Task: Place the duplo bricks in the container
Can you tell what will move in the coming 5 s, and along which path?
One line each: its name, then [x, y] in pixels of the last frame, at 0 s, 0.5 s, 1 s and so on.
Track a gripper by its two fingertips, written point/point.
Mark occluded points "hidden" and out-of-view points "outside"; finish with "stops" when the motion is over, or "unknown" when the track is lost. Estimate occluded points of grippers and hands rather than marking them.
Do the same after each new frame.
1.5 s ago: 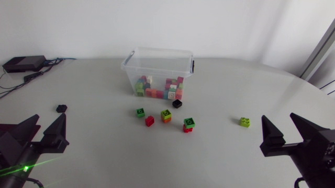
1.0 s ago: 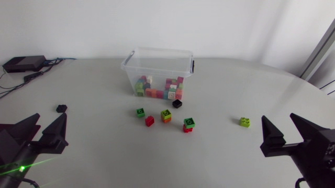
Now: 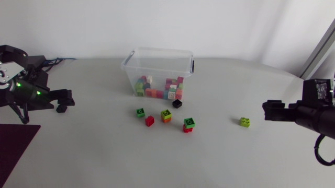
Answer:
black duplo brick: [62, 109] [62, 109] [62, 109] [62, 109] [61, 108] [72, 73] [102, 49] [133, 45] [141, 70] [160, 85] [165, 88]
robot's left gripper: [55, 109]/[77, 106] [54, 106]/[73, 106] [55, 107]/[70, 107] [59, 110]/[69, 110] [61, 112]/[68, 112] [68, 79]/[74, 80] [101, 65]/[108, 66] [131, 54]/[137, 55] [134, 54]/[142, 55] [131, 51]/[144, 52] [116, 55]/[129, 61]
robot's right gripper: [259, 108]/[287, 109] [255, 114]/[282, 113] [252, 117]/[277, 116] [254, 117]/[279, 116] [254, 119]/[279, 117] [248, 125]/[266, 117] [251, 131]/[259, 117] [248, 135]/[252, 120] [248, 134]/[251, 119] [243, 131]/[245, 117] [244, 131]/[244, 120]

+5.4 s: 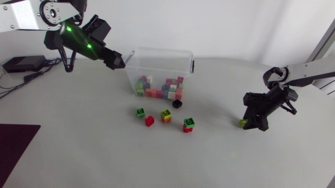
lime green duplo brick: [244, 124] [248, 121] [242, 103] [225, 83] [209, 71] [192, 64] [177, 63] [170, 82] stops
green duplo brick: [140, 112] [140, 112] [140, 112] [141, 113] [140, 105] [137, 93] [138, 76] [138, 51] [143, 52] [158, 75] [163, 83]
robot's left gripper: [113, 62]/[125, 69] [113, 85]/[120, 99] [130, 110]/[134, 123] [138, 110]/[142, 121] [141, 110]/[143, 117] [138, 95]/[141, 101] [138, 78]/[141, 82] [137, 49]/[142, 51] [142, 54]/[147, 56] [140, 50]/[151, 54] [121, 50]/[136, 56]
robot's right gripper: [243, 131]/[242, 123] [246, 128]/[245, 123] [240, 112]/[240, 105] [222, 93]/[223, 86] [205, 71]/[207, 66] [186, 64]/[190, 60] [171, 63]/[176, 60] [169, 63]/[182, 55] [181, 92]/[194, 82] [185, 119]/[201, 108] [180, 128]/[198, 120]

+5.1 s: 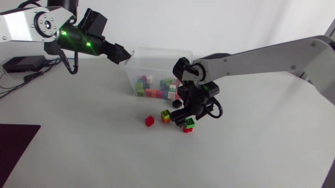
green and red duplo stack: [188, 125] [189, 125] [191, 119] [196, 104] [201, 90] [197, 80] [187, 72] [178, 65] [179, 51] [172, 80] [172, 81]
robot's left gripper: [117, 52]/[131, 60] [110, 82]/[122, 94] [111, 88]/[122, 101] [123, 100]/[132, 114] [140, 121]/[149, 134] [147, 118]/[155, 128] [147, 122]/[151, 128] [142, 117]/[146, 123] [142, 118]/[146, 124] [144, 123]/[150, 132] [148, 121]/[154, 129]
robot's right gripper: [180, 129]/[198, 121] [183, 134]/[196, 128] [183, 130]/[192, 127] [187, 131]/[193, 128] [198, 103]/[205, 101] [190, 72]/[198, 71] [178, 67]/[185, 66] [169, 63]/[175, 62] [173, 54]/[180, 53] [167, 62]/[185, 60] [176, 77]/[197, 70]

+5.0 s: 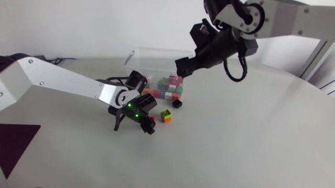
red duplo brick: [151, 121] [151, 122] [152, 122] [152, 122] [152, 122] [152, 122] [151, 122] [151, 123] [141, 93] [132, 63] [136, 58]
robot's left gripper: [148, 121]/[154, 129] [148, 123]/[151, 129] [144, 114]/[148, 122] [149, 118]/[156, 131] [150, 123]/[153, 129] [149, 120]/[152, 125] [150, 124]/[153, 129] [148, 126]/[150, 130] [139, 96]/[141, 100] [131, 66]/[135, 70] [132, 58]/[137, 61]
robot's right gripper: [176, 77]/[197, 70] [179, 106]/[197, 95] [169, 128]/[184, 115] [169, 130]/[184, 117] [168, 131]/[183, 117] [167, 136]/[182, 122] [167, 137]/[182, 123] [166, 137]/[181, 124] [161, 126]/[177, 115] [161, 124]/[176, 116] [161, 123]/[173, 116]

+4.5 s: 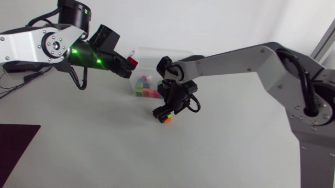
green duplo brick: [161, 84] [161, 84] [161, 84] [161, 84] [161, 84] [161, 84] [159, 83] [156, 81] stops
red duplo brick: [132, 63] [136, 58] [139, 54] [144, 60] [151, 82] [152, 86] stops
lime and orange duplo stack: [166, 116] [171, 111] [175, 106] [178, 94] [178, 70] [175, 59] [171, 72] [173, 82] stops
robot's left gripper: [131, 66]/[135, 70] [132, 58]/[137, 61] [138, 55]/[142, 57] [140, 56]/[149, 59] [130, 60]/[146, 66] [111, 71]/[128, 79] [98, 73]/[118, 83] [86, 78]/[108, 90] [82, 87]/[105, 99] [76, 94]/[100, 106] [72, 98]/[97, 109]
robot's right gripper: [161, 124]/[176, 116] [161, 123]/[173, 116] [166, 121]/[171, 118] [174, 95]/[181, 92] [172, 73]/[178, 71] [169, 57]/[176, 55] [164, 61]/[173, 59] [169, 59]/[188, 53] [185, 90]/[204, 83] [182, 104]/[199, 96] [175, 113]/[191, 105]

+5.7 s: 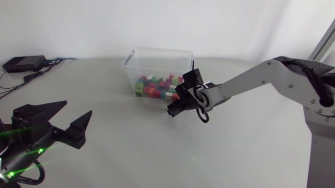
black duplo brick: [177, 104] [176, 105] [176, 105] [176, 105] [176, 105] [176, 105] [176, 105] [175, 107] [180, 97] [173, 67] [163, 34]
robot's left gripper: [69, 103]/[95, 114] [62, 108]/[90, 118] [55, 110]/[84, 119] [45, 113]/[76, 121] [43, 114]/[74, 120] [35, 114]/[67, 118] stops
robot's right gripper: [170, 112]/[184, 104] [173, 110]/[180, 106] [185, 98]/[192, 94] [189, 80]/[197, 77] [178, 107]/[194, 100] [169, 112]/[185, 105] [168, 110]/[182, 103] [172, 111]/[180, 107] [182, 105]/[189, 102] [184, 65]/[192, 63] [166, 41]/[174, 39]

